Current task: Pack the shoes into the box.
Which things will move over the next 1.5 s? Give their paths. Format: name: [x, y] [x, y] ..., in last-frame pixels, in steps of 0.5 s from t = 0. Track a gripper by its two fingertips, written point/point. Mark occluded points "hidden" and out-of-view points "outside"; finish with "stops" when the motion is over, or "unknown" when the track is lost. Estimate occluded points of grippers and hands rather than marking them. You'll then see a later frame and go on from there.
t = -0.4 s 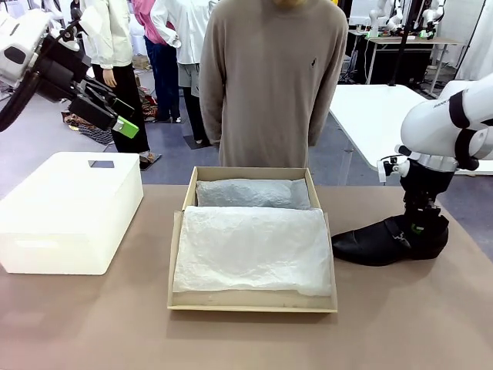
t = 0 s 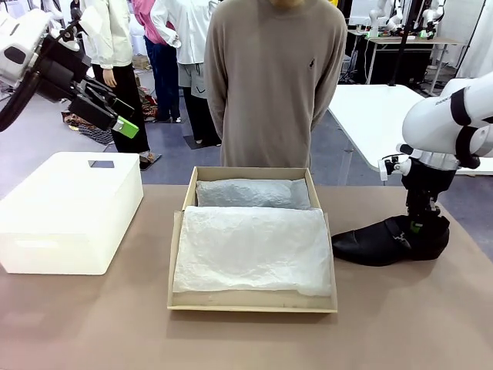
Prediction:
black leather shoe: [394, 241] [395, 240] [401, 204] [404, 183]
robot's right gripper: [409, 226]/[412, 233] [412, 229]/[412, 229] [419, 203]/[419, 203] [427, 166]/[427, 166]

